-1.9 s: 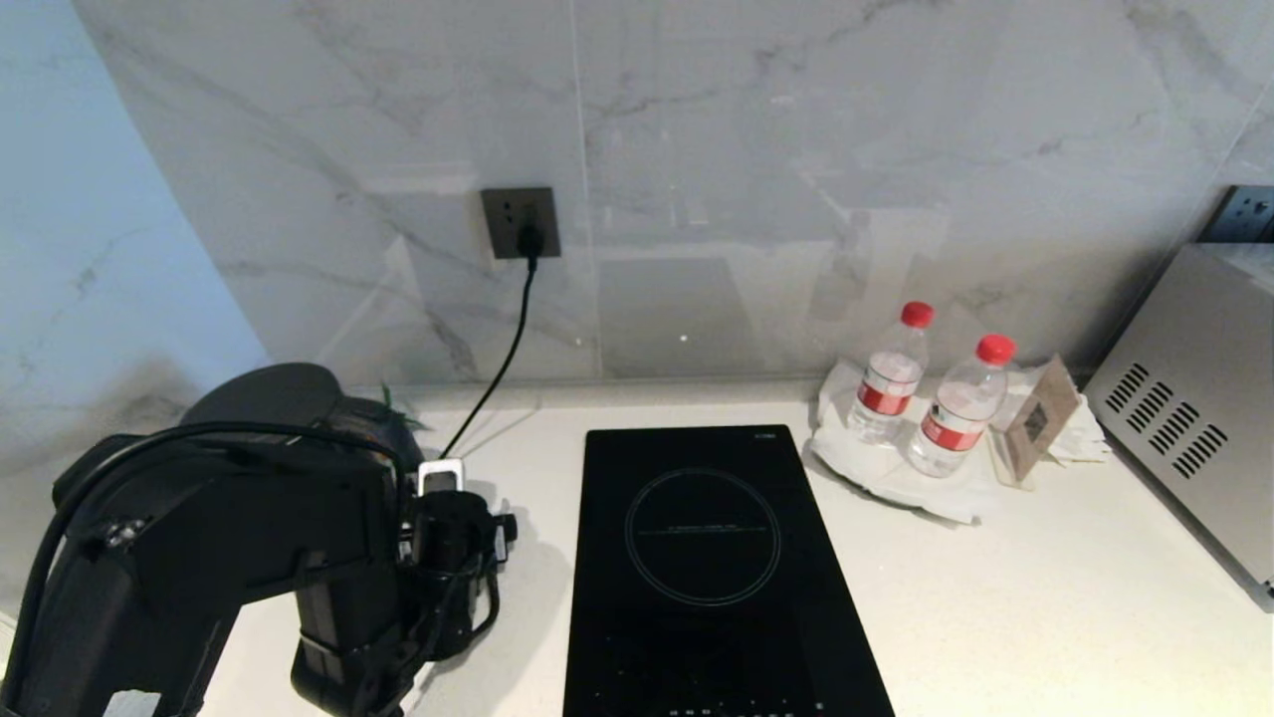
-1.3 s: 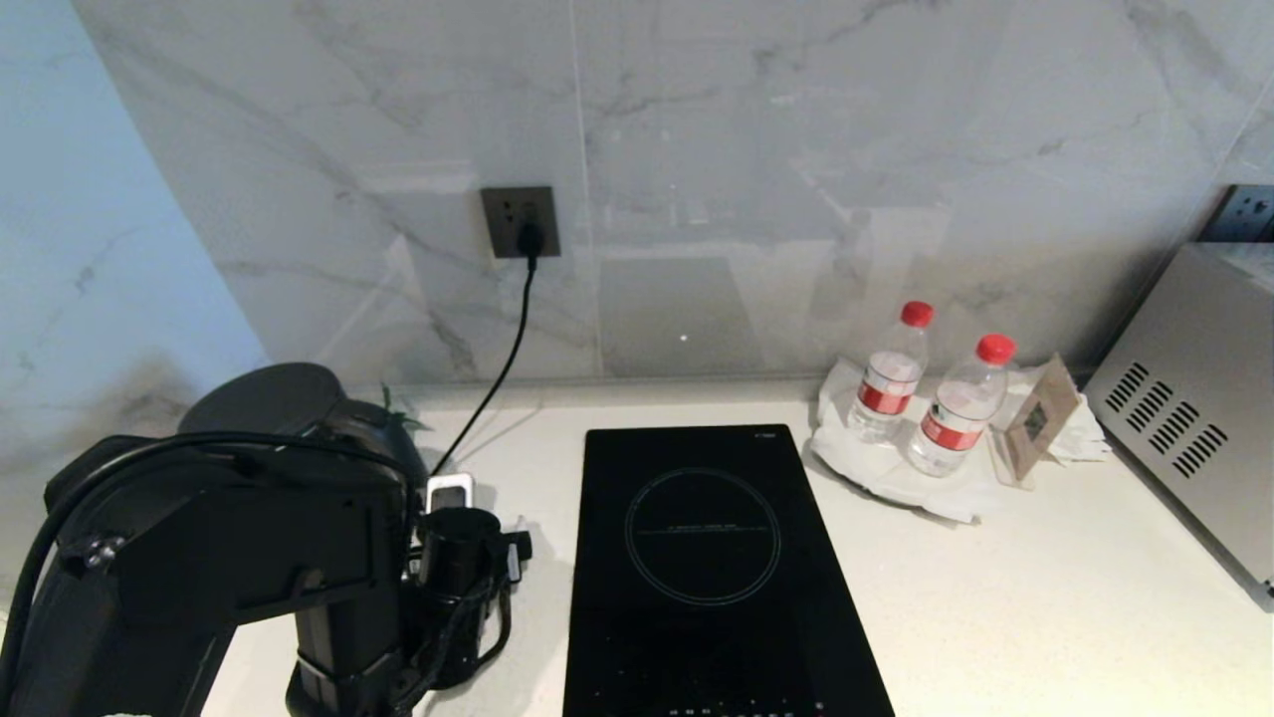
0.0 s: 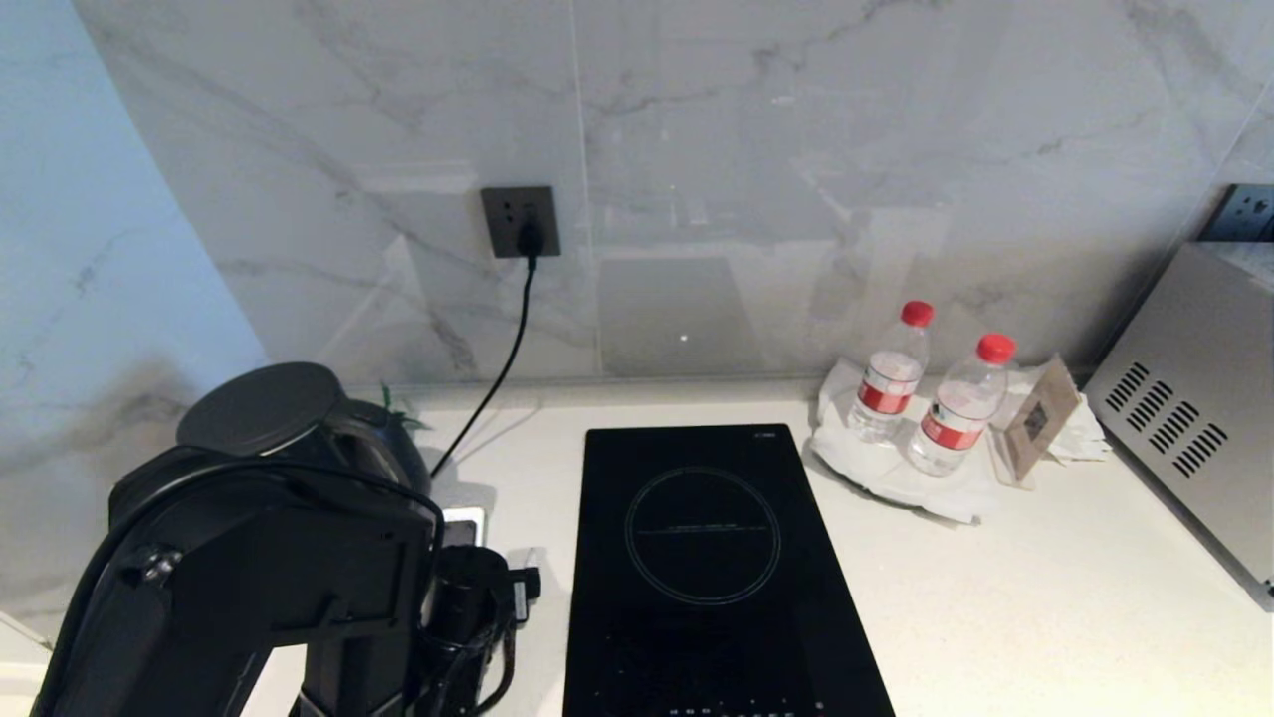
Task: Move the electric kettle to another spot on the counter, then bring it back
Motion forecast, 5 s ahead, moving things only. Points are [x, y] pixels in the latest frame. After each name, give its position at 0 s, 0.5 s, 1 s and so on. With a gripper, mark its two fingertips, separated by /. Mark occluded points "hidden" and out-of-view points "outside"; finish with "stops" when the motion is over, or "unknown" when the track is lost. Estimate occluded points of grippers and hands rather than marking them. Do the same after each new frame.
robot's left gripper: [438, 561]/[528, 552] [415, 547]/[502, 534] [415, 537]/[502, 523] [413, 534]/[501, 519] [421, 569]/[512, 561] [419, 563]/[515, 554] [412, 531]/[510, 519] [400, 486]/[496, 468] [385, 454]/[479, 432] [391, 428]/[483, 404] [391, 412]/[482, 387]

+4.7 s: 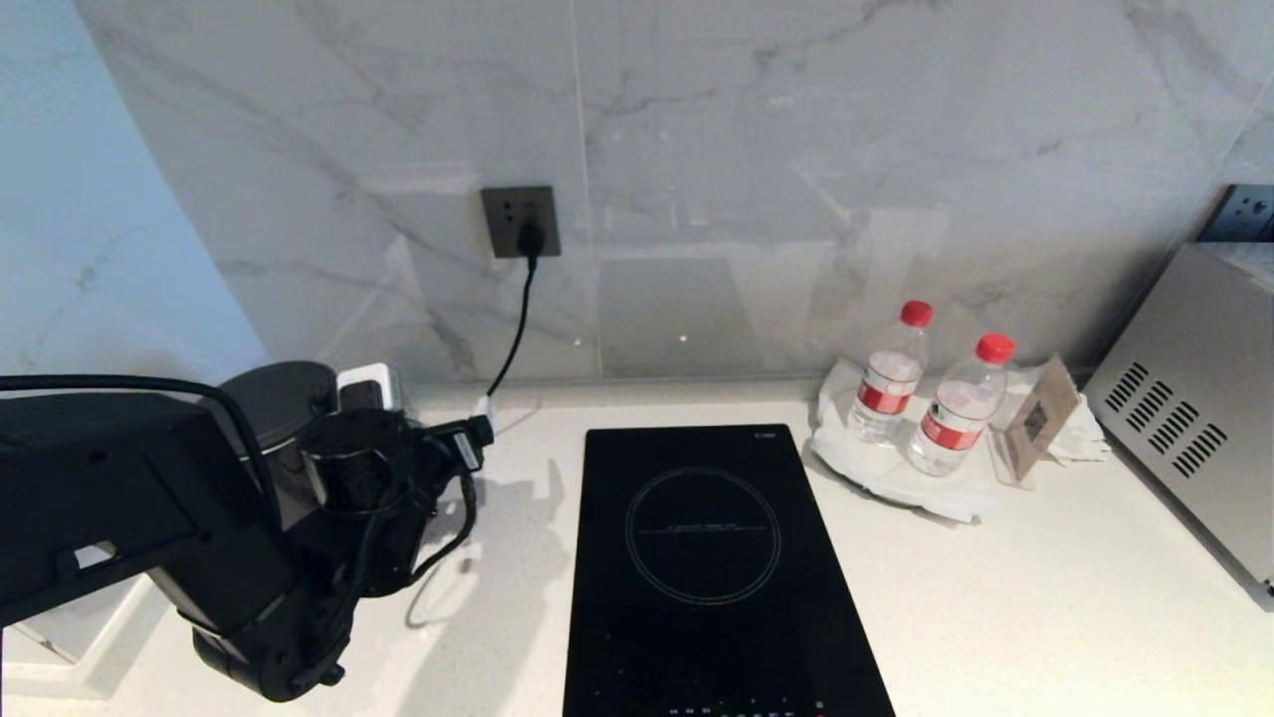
black electric kettle: [313, 476] [312, 476] [310, 476] [310, 476] [310, 476] [310, 476] [311, 476] [313, 474] [313, 472] [300, 462] [285, 475]
robot's left gripper: [391, 422]/[482, 398] [388, 411]/[478, 385] [379, 414]/[469, 387] [378, 417]/[468, 391] [379, 419]/[469, 394] [375, 425]/[466, 402] [392, 418]/[448, 404] [412, 413]/[432, 408] [406, 410]/[427, 406] [397, 385]/[418, 380] [393, 394]/[416, 390]

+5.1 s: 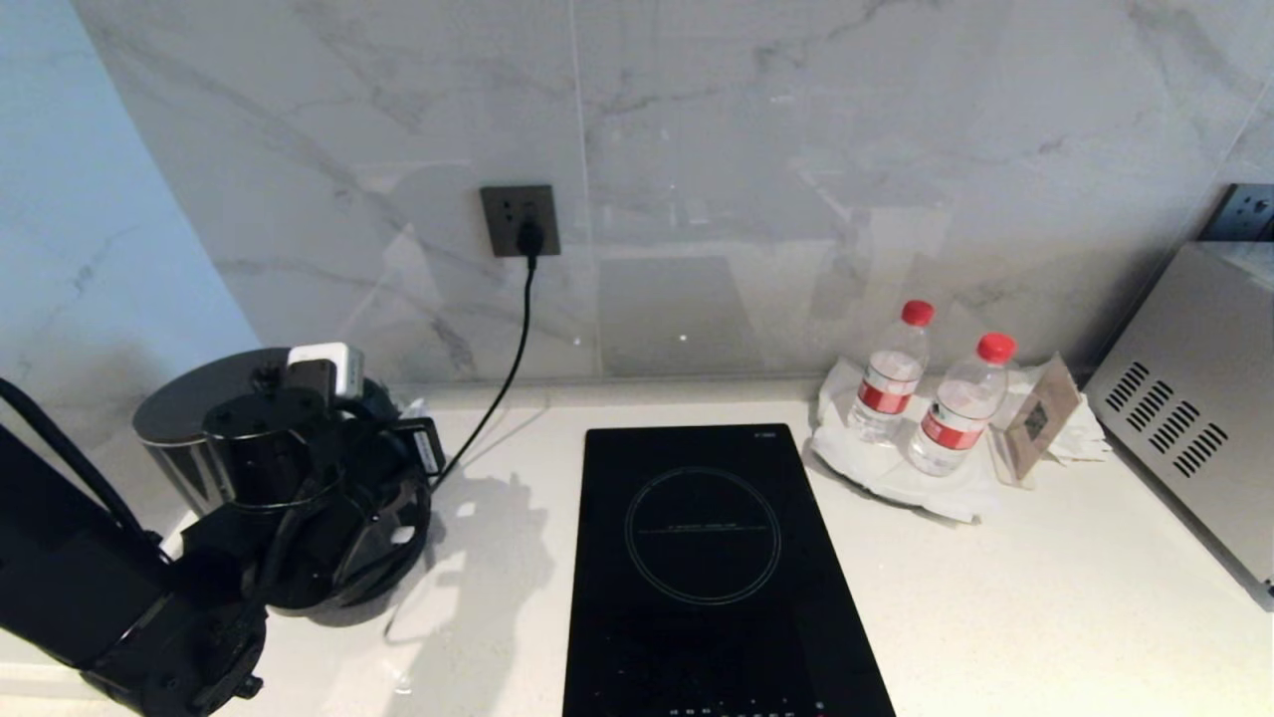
black electric kettle: [281, 480] [243, 512] [216, 535] [217, 531] [212, 535] [191, 577] [170, 619] [157, 643] stops
robot's left gripper: [391, 402]/[414, 399] [353, 430]/[377, 426] [333, 442]/[359, 438] [343, 440]/[368, 437] [344, 439]/[369, 436] [338, 471]/[363, 468] [288, 521]/[315, 516] [265, 534]/[292, 527] stops

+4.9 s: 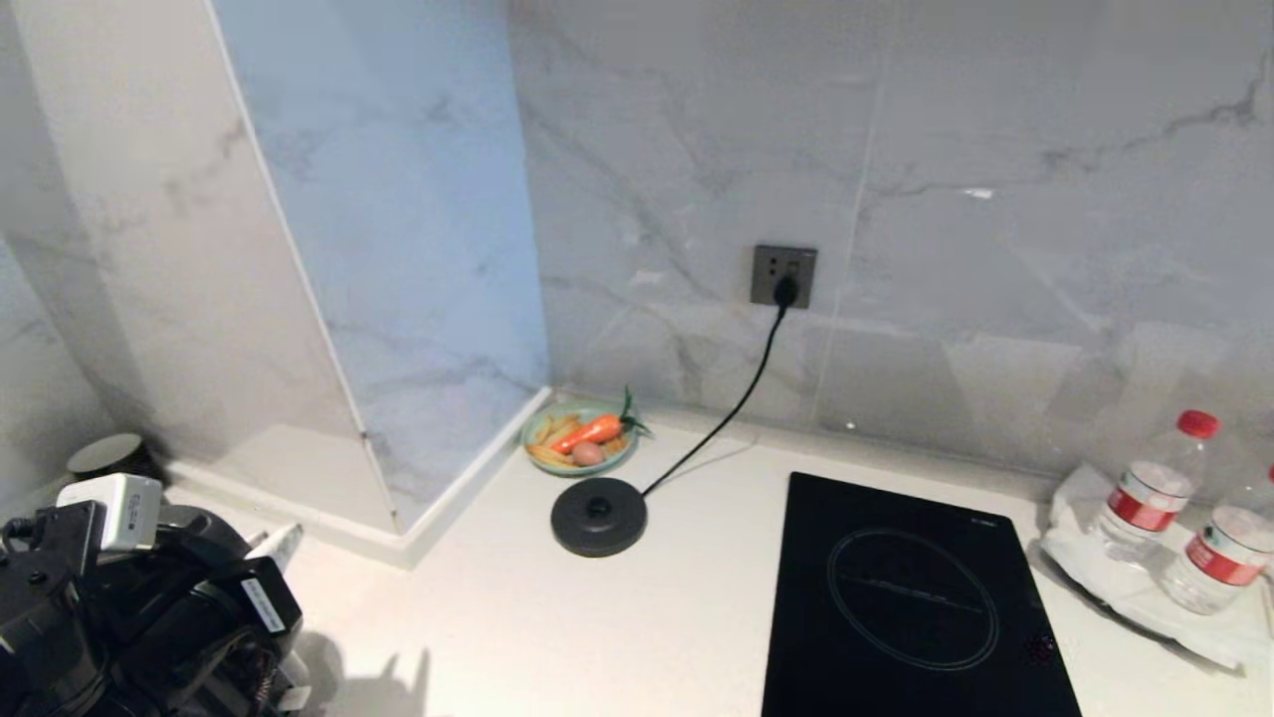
black electric kettle: [155, 643] [155, 641] [155, 641] [158, 637] [191, 599] [216, 585] [243, 568] [242, 572] [231, 576] [225, 576] [219, 578]
robot's left gripper: [263, 530]/[290, 523] [262, 529]/[290, 522] [263, 529]/[290, 522] [263, 526]/[291, 519] [295, 490]/[320, 484] [319, 483]/[341, 477] [330, 474]/[352, 468] [332, 482]/[352, 476] [323, 492]/[364, 480] [307, 501]/[380, 480] [292, 537]/[382, 513]

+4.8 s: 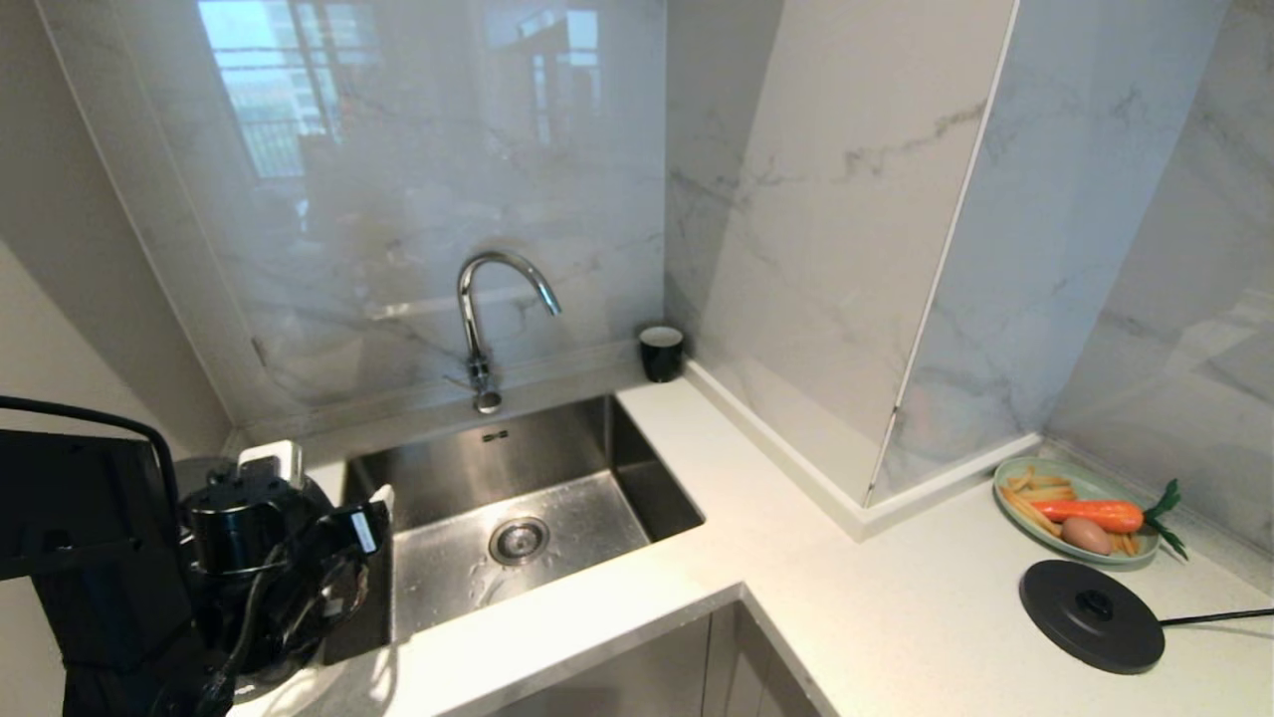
robot's left gripper: [297, 511]/[381, 487] [290, 550]/[384, 526] [284, 568]/[385, 544] [273, 590]/[380, 565] [286, 561]/[352, 546] [295, 513]/[299, 513] [197, 478]/[201, 478] outside outside outside outside

